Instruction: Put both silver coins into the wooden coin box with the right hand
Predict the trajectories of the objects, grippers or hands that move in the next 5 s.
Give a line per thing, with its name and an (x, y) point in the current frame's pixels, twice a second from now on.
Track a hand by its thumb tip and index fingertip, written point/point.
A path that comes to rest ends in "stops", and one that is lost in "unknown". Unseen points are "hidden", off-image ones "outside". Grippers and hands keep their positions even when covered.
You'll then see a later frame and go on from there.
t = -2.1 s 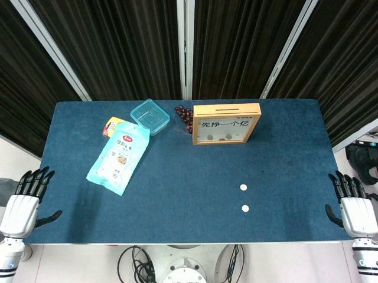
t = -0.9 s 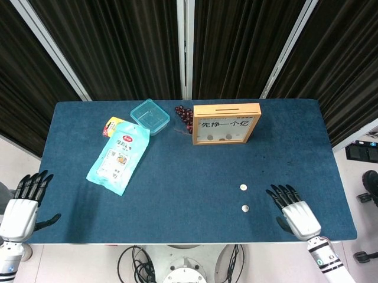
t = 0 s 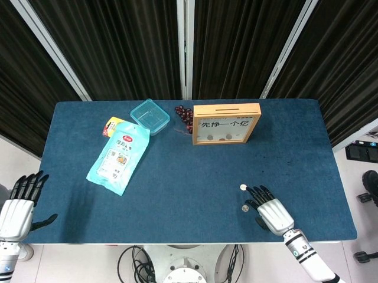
left robot hand: (57, 215)/(48, 175) (56, 215)/(47, 175) (56, 215)/(47, 175) (55, 215)/(47, 175) (54, 215)/(45, 175) (51, 215)/(41, 175) (49, 216)/(39, 176) (50, 216)/(39, 176) (50, 216)/(40, 176) (51, 216)/(41, 175) (52, 215)/(43, 175)
right robot hand: (256, 218)/(245, 202) (255, 219)/(244, 205) (254, 218)/(244, 205) (253, 217)/(243, 205) (250, 214)/(243, 206) (248, 211)/(243, 207) (246, 210)/(243, 206) (245, 210)/(242, 205) (247, 207)/(245, 204) (254, 177)/(253, 174) (264, 130)/(264, 126)

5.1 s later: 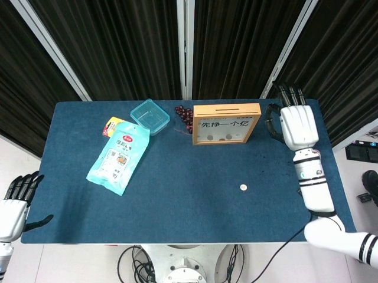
silver coin: hidden hidden hidden hidden hidden hidden hidden hidden hidden (225, 125) (224, 133)
left robot hand: (53, 215)/(44, 175) (53, 215)/(43, 175) (51, 214)/(41, 174) stops
right robot hand: (266, 121)/(266, 117) (249, 111)/(248, 107) (237, 109)/(237, 106) (232, 109)/(231, 106) (229, 110)/(229, 107) (227, 110)/(227, 107) (226, 109)/(226, 106) (227, 109)/(226, 106) (229, 108)/(228, 105) (231, 109)/(228, 104) (235, 108)/(233, 101)

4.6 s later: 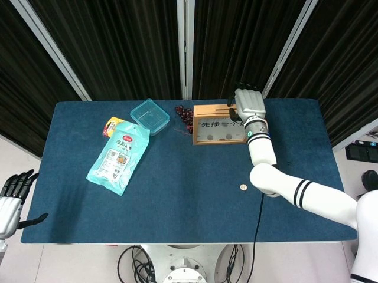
silver coin: (225, 125) (224, 134) (224, 137) stops
right robot hand: (231, 109)/(229, 104) (236, 107)/(233, 100) (262, 145)/(257, 123) (276, 186)/(266, 157) (262, 198)/(251, 178) (252, 196)/(244, 182) (251, 195)/(244, 182) (249, 194)/(243, 182) (248, 193)/(242, 183) (247, 193)/(241, 183) (246, 191)/(242, 185)

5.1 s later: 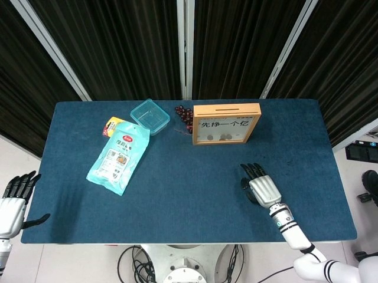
silver coin: (243, 187) (245, 187) hidden hidden hidden (264, 143) hidden hidden hidden hidden hidden
right robot hand: (246, 190)/(242, 186) (246, 190)/(243, 186) (246, 189)/(243, 186) (249, 190)/(247, 187) (250, 188)/(249, 185) (260, 162)/(259, 158) (259, 125)/(259, 121) (242, 108)/(242, 105) (232, 108)/(232, 105) (230, 110)/(230, 107) (230, 110)/(230, 104)

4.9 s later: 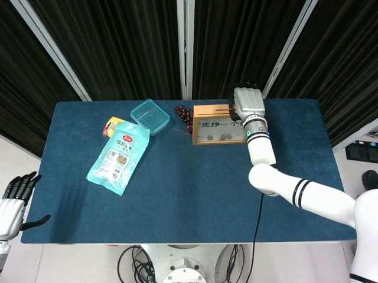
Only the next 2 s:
left robot hand: (50, 215)/(41, 175) (50, 215)/(41, 175) (50, 214)/(41, 174) (54, 212)/(45, 172) (58, 210)/(51, 170)
right robot hand: (230, 110)/(230, 107) (230, 110)/(229, 95) (244, 113)/(243, 87) (289, 156)/(291, 124) (327, 212)/(331, 180)

